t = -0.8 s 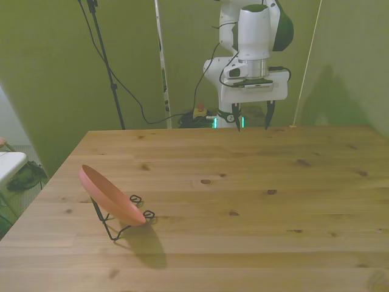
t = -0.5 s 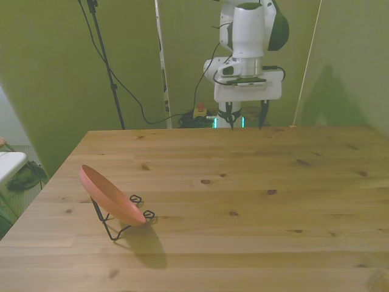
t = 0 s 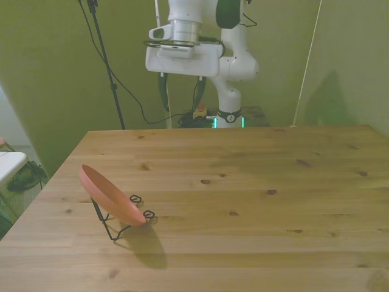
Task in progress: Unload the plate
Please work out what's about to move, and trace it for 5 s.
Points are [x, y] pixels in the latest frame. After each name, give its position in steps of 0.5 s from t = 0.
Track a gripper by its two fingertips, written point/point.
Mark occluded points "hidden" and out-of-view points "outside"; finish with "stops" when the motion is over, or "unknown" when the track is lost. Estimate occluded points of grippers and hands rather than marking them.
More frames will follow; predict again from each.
orange plate: [112, 195] [112, 195] [112, 195] [112, 195] [112, 195] [112, 195] [125, 188] [141, 180] [185, 190] [240, 224] [243, 240]
black wire plate stand: [120, 214] [120, 214] [120, 214] [120, 214] [120, 214] [120, 214] [118, 217] [115, 221] stops
gripper: [170, 107]/[197, 110] [118, 111]/[148, 116] [80, 122]/[114, 130] [69, 160]/[106, 168] [59, 169]/[98, 178] [58, 172]/[91, 179] [71, 178]/[83, 181] [76, 170]/[77, 170] [150, 156]/[150, 156] [208, 212]/[209, 212] [209, 216]/[209, 216]

